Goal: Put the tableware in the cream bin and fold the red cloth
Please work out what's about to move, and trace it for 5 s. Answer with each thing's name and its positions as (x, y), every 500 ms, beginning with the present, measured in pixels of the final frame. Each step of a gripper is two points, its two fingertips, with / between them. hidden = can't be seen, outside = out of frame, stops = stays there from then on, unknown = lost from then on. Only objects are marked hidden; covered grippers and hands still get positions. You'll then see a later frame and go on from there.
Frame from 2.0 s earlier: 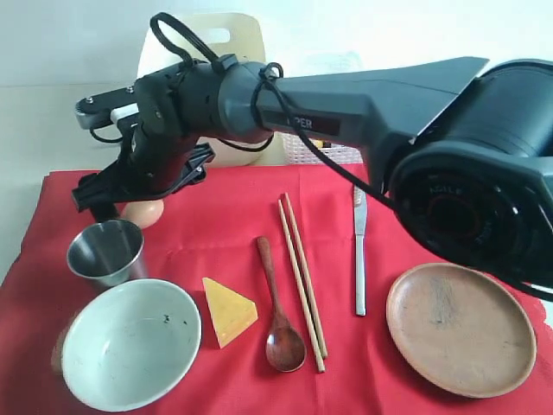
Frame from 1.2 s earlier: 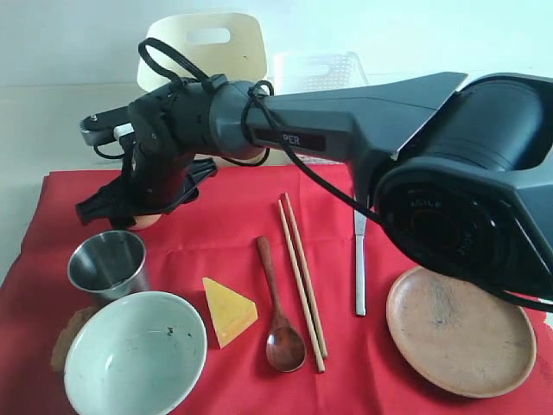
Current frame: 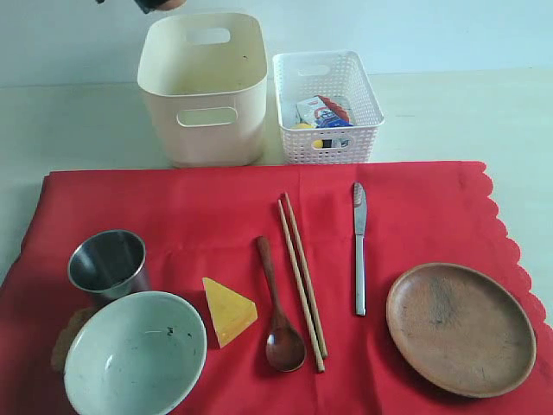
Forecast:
brown egg: (168, 1) hidden hidden hidden (319, 92) (312, 105) (300, 114) (293, 118) stops
robot's right gripper: (144, 3)/outside outside outside (346, 39)/(389, 30) (297, 102)/(332, 97) (290, 104)/(336, 98) (294, 58)/(346, 51) (315, 6)/(365, 5) outside outside (366, 82)/(418, 84)

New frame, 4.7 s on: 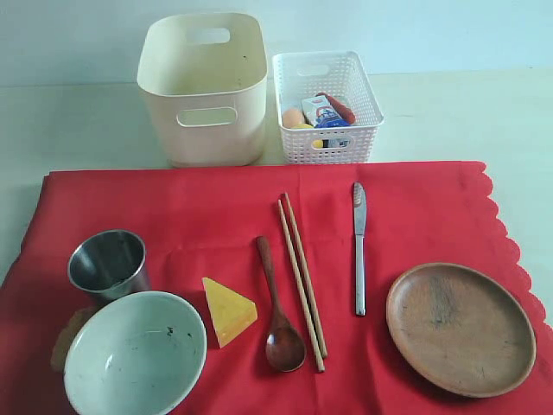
wooden chopstick: (301, 285) (301, 285) (301, 285) (301, 285) (301, 285) (301, 285) (301, 285) (304, 281) (309, 264) (301, 205) (292, 160)
wooden chopstick: (306, 275) (306, 275) (306, 275) (306, 275) (306, 275) (306, 275) (306, 275) (308, 273) (311, 260) (304, 202) (295, 157)
robot's right gripper: outside (359, 132)/(409, 134) (298, 204)/(344, 197) (284, 280)/(329, 252) (281, 286)/(320, 263) (285, 288)/(324, 266) (285, 288)/(323, 267) (298, 289)/(317, 279) (307, 278)/(313, 274) (295, 215)/(301, 212) (293, 182)/(300, 179)

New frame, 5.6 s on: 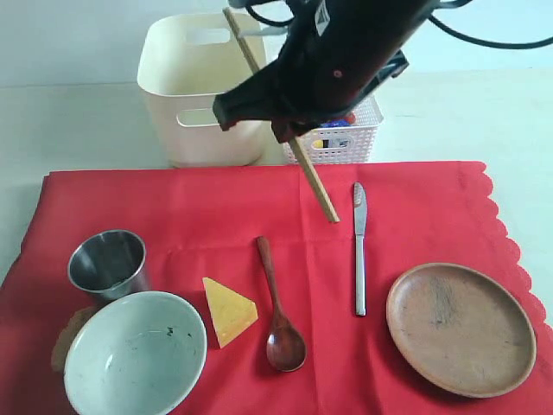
wooden chopstick: (279, 117) (239, 50) (183, 18) (172, 49) (197, 91) (212, 116) (210, 117) (210, 117) hidden hidden (210, 117)
wooden chopstick: (283, 114) (242, 49) (186, 17) (175, 48) (200, 90) (215, 115) (214, 116) (214, 116) hidden hidden (214, 116)
robot's right gripper: (276, 135)/(283, 132) (234, 44)/(241, 43) outside (181, 25)/(187, 23) (209, 71)/(215, 69) (197, 65)/(227, 59) (202, 6)/(239, 5) (198, 99)/(236, 88) (206, 180)/(242, 161) (235, 254)/(267, 228) (235, 316)/(273, 276)

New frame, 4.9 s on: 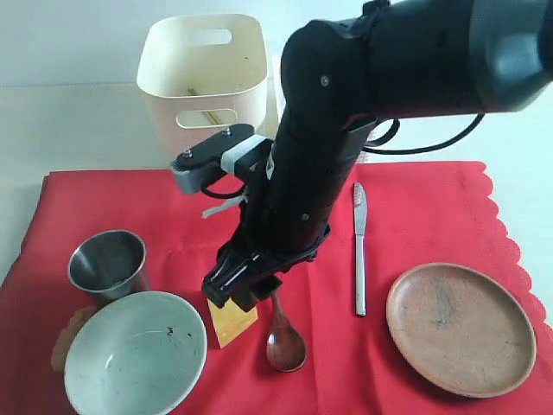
white bowl: (136, 355) (136, 355) (136, 355) (136, 355) (129, 358) (122, 360) stops
yellow cheese wedge: (228, 311) (228, 311) (228, 311) (228, 311) (227, 308) (227, 304) (211, 264) (184, 199) (158, 135) (201, 72) (284, 28)
robot's right gripper: (237, 307)/(275, 270) (232, 337)/(272, 294) (226, 332)/(266, 289) (218, 326)/(262, 278) (221, 350)/(262, 298) (219, 353)/(261, 305) (226, 344)/(258, 308) (208, 305)/(244, 267) (149, 195)/(193, 158) (176, 110)/(222, 83) (250, 53)/(295, 37)

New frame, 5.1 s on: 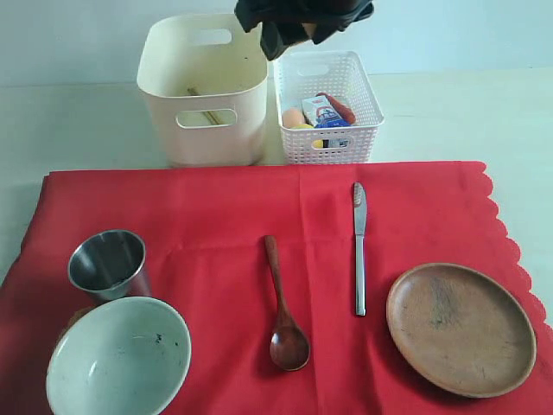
yellow cheese wedge: (301, 19) (334, 84) (347, 110) (340, 107) (335, 108) (335, 108) (335, 108) (335, 108) hidden hidden hidden
robot's right gripper: (265, 56)/(309, 42) (306, 103)/(345, 95) (322, 122)/(358, 121) (314, 122)/(357, 121) (311, 61)/(365, 63) (327, 12)/(389, 16) outside (335, 56)/(401, 62) (284, 118)/(335, 117) (309, 150)/(354, 133) (349, 162)/(401, 143)

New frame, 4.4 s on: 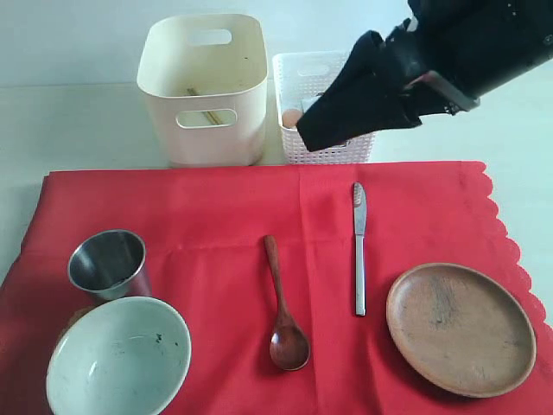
robot's left gripper: outside outside outside outside outside outside outside outside outside outside/(10, 176) outside/(51, 291)
robot's right gripper: (298, 140)/(344, 127) (341, 163)/(391, 142) (401, 151)/(456, 135) (457, 98)/(483, 91) outside outside outside outside outside outside outside

